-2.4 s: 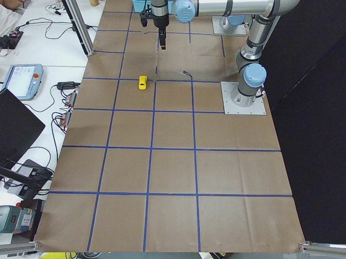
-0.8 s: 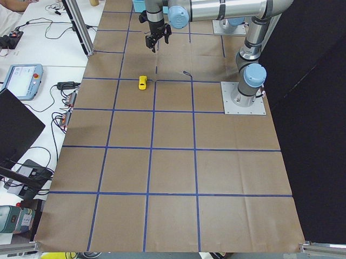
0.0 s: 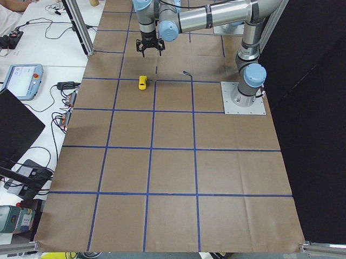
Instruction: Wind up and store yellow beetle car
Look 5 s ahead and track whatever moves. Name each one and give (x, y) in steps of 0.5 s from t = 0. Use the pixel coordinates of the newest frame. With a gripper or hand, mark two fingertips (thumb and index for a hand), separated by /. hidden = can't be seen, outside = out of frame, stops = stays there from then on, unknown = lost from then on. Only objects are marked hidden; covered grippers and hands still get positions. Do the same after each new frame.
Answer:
human hand: (25, 8)/(29, 3) (29, 6)/(33, 2) (33, 4)/(37, 1) (36, 3)/(40, 1) (37, 4)/(42, 1) (38, 5)/(43, 2) (39, 6)/(44, 2) (39, 6)/(44, 2) (40, 6)/(48, 2) (39, 7)/(50, 2) (34, 7)/(47, 2)
robot's left gripper: (145, 57)/(160, 56) (138, 66)/(153, 66) (136, 76)/(150, 76) (139, 81)/(152, 81) (138, 83)/(151, 83) (138, 84)/(150, 84) (139, 85)/(149, 85) (140, 85)/(147, 86) (140, 86)/(146, 87) stops

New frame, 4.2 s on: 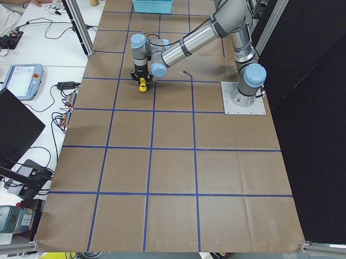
yellow beetle toy car: (143, 85) (143, 86) (143, 88) (144, 92) (144, 95) (144, 99) (144, 102) (145, 102) (145, 100) (145, 73) (146, 40)
human hand: (41, 6)/(51, 2) (36, 7)/(48, 2) stops
robot's left gripper: (140, 86)/(147, 87) (140, 87)/(147, 87) (141, 90)/(148, 90) (141, 93)/(148, 94) (141, 98)/(148, 98) (142, 101)/(148, 101) (142, 103)/(148, 103) (142, 107)/(149, 107) (139, 105)/(147, 105) (134, 100)/(145, 100) (135, 99)/(146, 99)

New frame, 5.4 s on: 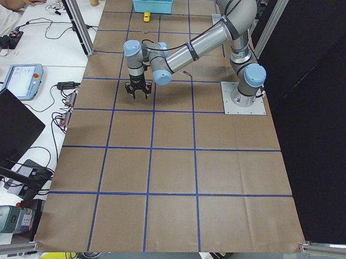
robot's left gripper: (135, 99)/(146, 99) (135, 94)/(146, 95) (142, 77)/(154, 76) (143, 59)/(153, 55) (147, 47)/(153, 40) (155, 48)/(154, 37) (161, 45)/(158, 34) (168, 49)/(164, 39) (171, 52)/(168, 42) stops
robot's right gripper: outside outside outside outside outside (156, 9)/(146, 7) (153, 15)/(143, 14) (151, 18)/(140, 17) (150, 19)/(140, 19) (148, 20)/(143, 20) (145, 19)/(140, 18)

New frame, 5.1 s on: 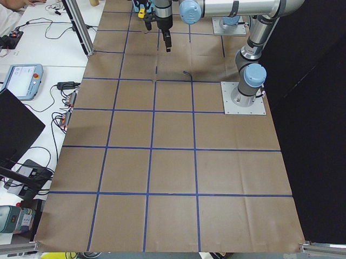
robot's left gripper: (169, 51)/(166, 41) (169, 51)/(165, 41) (165, 48)/(162, 38) (165, 45)/(162, 35) (165, 45)/(164, 35) (166, 42)/(166, 32) stops
robot's right gripper: (145, 18)/(139, 17) (142, 10)/(138, 7) (141, 1)/outside outside outside outside (149, 7)/(150, 5) (148, 7)/(149, 3) outside outside outside

